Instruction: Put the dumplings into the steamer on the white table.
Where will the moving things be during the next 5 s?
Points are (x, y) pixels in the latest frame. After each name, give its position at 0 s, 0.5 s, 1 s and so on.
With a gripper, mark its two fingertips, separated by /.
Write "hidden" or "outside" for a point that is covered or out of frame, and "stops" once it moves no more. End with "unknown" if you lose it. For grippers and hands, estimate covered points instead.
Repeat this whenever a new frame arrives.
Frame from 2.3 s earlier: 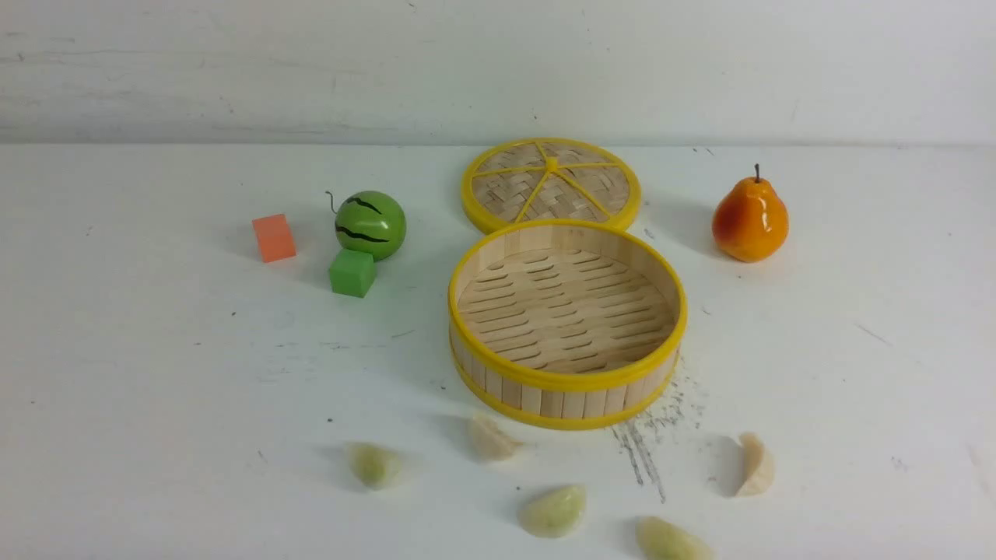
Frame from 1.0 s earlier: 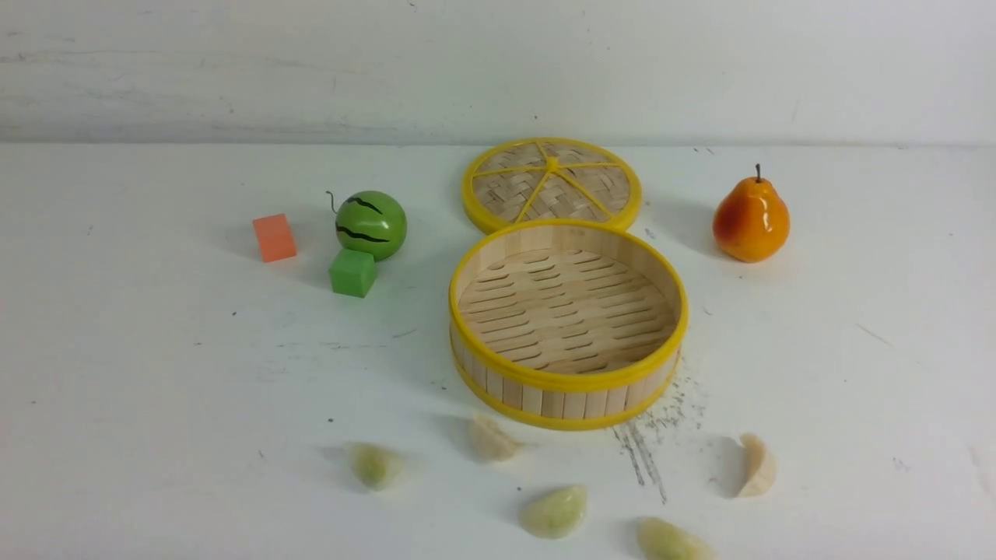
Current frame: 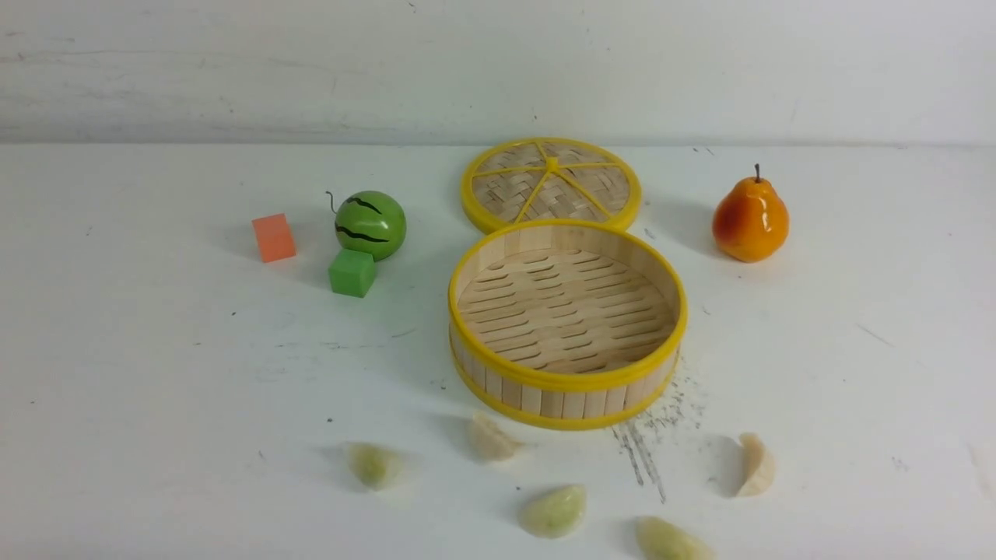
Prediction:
pale green dumpling: (373, 465) (373, 465) (373, 465) (373, 465) (373, 465) (374, 470) (373, 470) (486, 365) (594, 275) (587, 295) (587, 292)
robot's left gripper: outside outside/(49, 546) outside (119, 433)/(119, 433) (326, 437)/(387, 435) (351, 466)/(419, 445) (362, 475)/(395, 471) (453, 273)/(487, 271) (605, 269)/(635, 269) (570, 268)/(623, 267) (511, 130)/(588, 138)
robot's right gripper: outside outside outside (950, 338)/(950, 338) (852, 385)/(853, 385) (856, 385)/(858, 384) (835, 400)/(838, 398) (833, 397)/(837, 394) (916, 439)/(919, 434) (948, 472)/(952, 465) (949, 438)/(955, 430)

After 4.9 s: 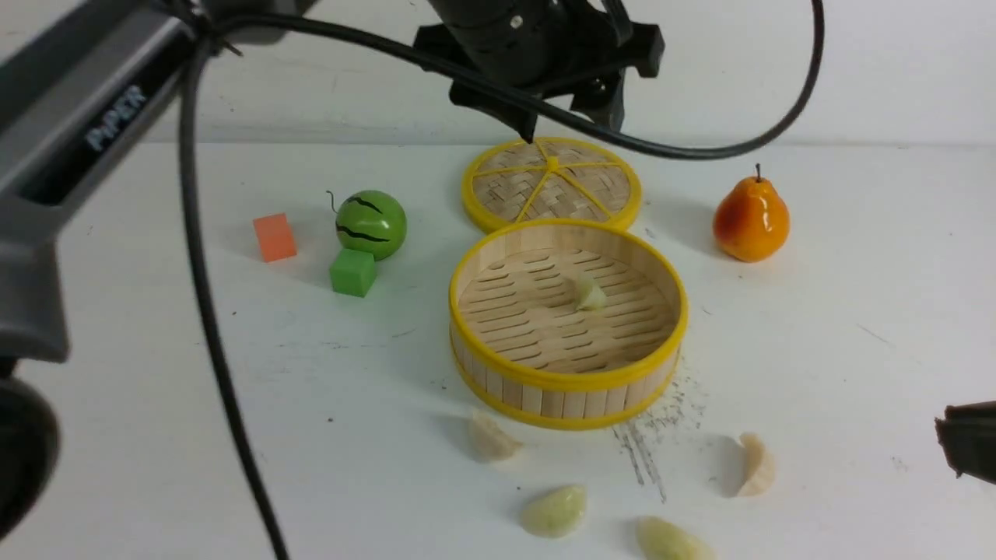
cream dumpling: (493, 440) (493, 440) (493, 440) (488, 450) (503, 406) (535, 323) (547, 297) (547, 300) (548, 296) hidden hidden
robot's left gripper: (535, 124)/(611, 129) (426, 382)/(494, 393) (465, 444)/(523, 437) (456, 452)/(511, 443) (450, 465)/(479, 466) (505, 272)/(536, 276) (527, 291)/(553, 292) (513, 284)/(562, 286) (517, 94)/(588, 98) (519, 434)/(560, 484) (547, 520)/(575, 558)
robot's right gripper: (948, 439)/(953, 431) (950, 437)/(956, 428) (950, 436)/(956, 427) (949, 441)/(956, 431) (948, 443)/(957, 430) (948, 440)/(958, 425) (947, 441)/(958, 425) (950, 442)/(962, 424) (962, 431)/(976, 413) stops

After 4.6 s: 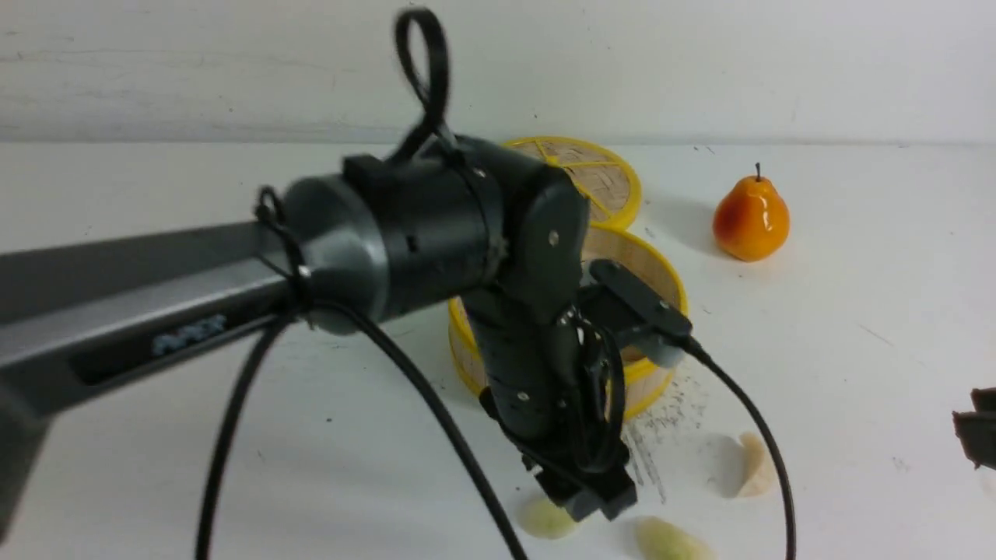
pale green dumpling: (554, 512) (559, 535) hidden (507, 288) (490, 310) stops
pale green dumpling: (671, 541) (671, 541) (671, 541) (671, 541) (671, 541) (671, 541) (674, 543) (680, 531) (567, 361) (546, 344) (548, 350)
robot's left gripper: (542, 454)/(579, 504) (550, 530)/(569, 556) (582, 355)/(608, 373) (500, 291)/(526, 295) (476, 307)/(512, 312) (440, 106)/(469, 110) (246, 376)/(246, 376) outside outside outside outside
robot's right gripper: (963, 432)/(979, 411) (963, 434)/(980, 411) (964, 434)/(982, 411) (959, 434)/(978, 411) (909, 421)/(918, 409) (777, 412)/(779, 410) (659, 540)/(684, 486) (647, 549)/(661, 523) (522, 302)/(548, 287) (521, 340)/(569, 316) (642, 381)/(704, 355)

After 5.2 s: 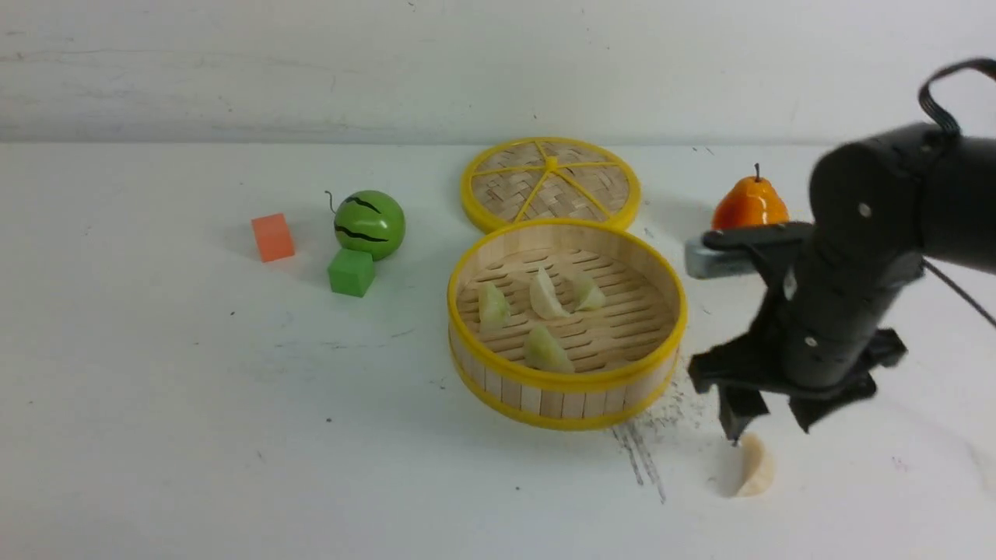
cream dumpling: (756, 465) (705, 398) (655, 331) (615, 336) (601, 345) stops
robot's right gripper: (720, 424)/(786, 413) (731, 472)/(783, 469) (659, 350)/(682, 345) (589, 352)/(617, 346) (622, 239)/(665, 222) (846, 267)/(846, 267) (970, 382)/(970, 382) outside outside outside outside

